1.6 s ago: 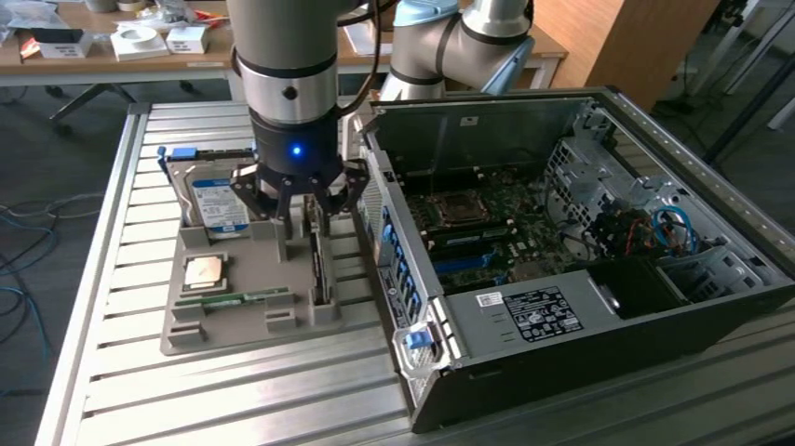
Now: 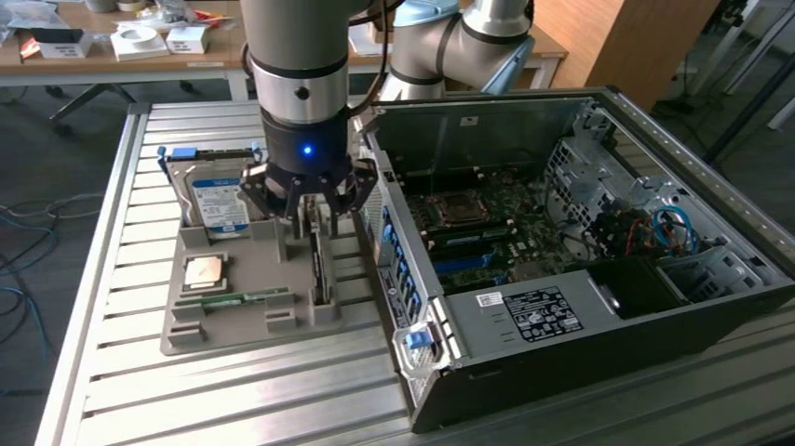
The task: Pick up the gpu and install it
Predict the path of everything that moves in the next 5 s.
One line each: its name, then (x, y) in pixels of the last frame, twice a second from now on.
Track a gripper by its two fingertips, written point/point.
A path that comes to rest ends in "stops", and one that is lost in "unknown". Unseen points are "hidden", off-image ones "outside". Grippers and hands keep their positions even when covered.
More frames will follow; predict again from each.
gripper: (334, 233)/(301, 236) (334, 236)/(301, 239) (334, 240)/(301, 242) (334, 244)/(302, 246) (334, 244)/(302, 247) (335, 244)/(303, 247) (335, 244)/(303, 247) (335, 246)/(303, 249) stops

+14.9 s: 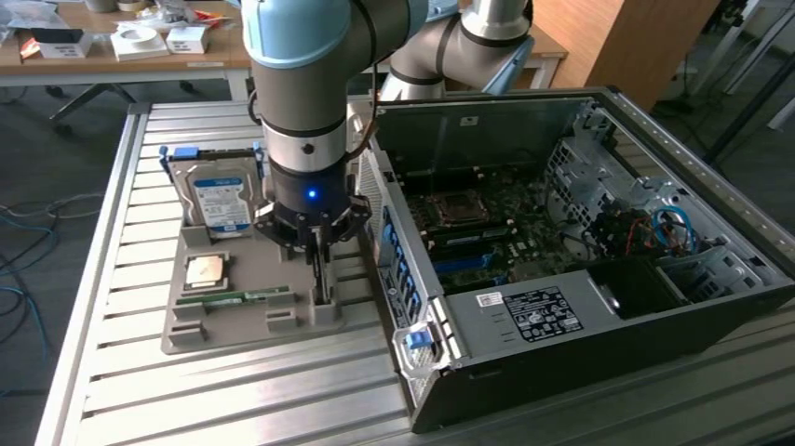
graphics card with metal bracket: (318, 253) (318, 252) (318, 250) (318, 249) (317, 244) (317, 239) (317, 235) (316, 231) (316, 227) (316, 222) (316, 217)
gripper: (326, 260)/(313, 261) (326, 260)/(313, 261) (326, 258)/(313, 260) (326, 256)/(313, 257) (325, 249)/(312, 251) (325, 245)/(312, 247) (325, 242)/(311, 243) (325, 238)/(311, 240) (325, 234)/(311, 236) (324, 230)/(310, 231) (324, 225)/(310, 226)

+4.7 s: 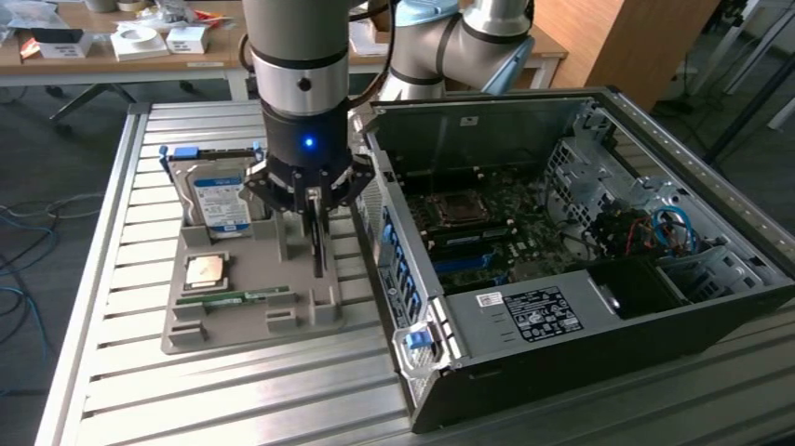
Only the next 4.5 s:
graphics card with metal bracket: (316, 221) (316, 214) (315, 208) (314, 201) (314, 194) (314, 186) (314, 177) (313, 170) (313, 164) (313, 159)
gripper: (324, 228)/(310, 229) (324, 222)/(310, 223) (324, 215)/(309, 216) (323, 207)/(308, 209) (323, 199)/(308, 201) (323, 191)/(307, 193) (322, 184)/(307, 185) (322, 176)/(306, 177) (322, 170)/(305, 172) (321, 165)/(305, 166)

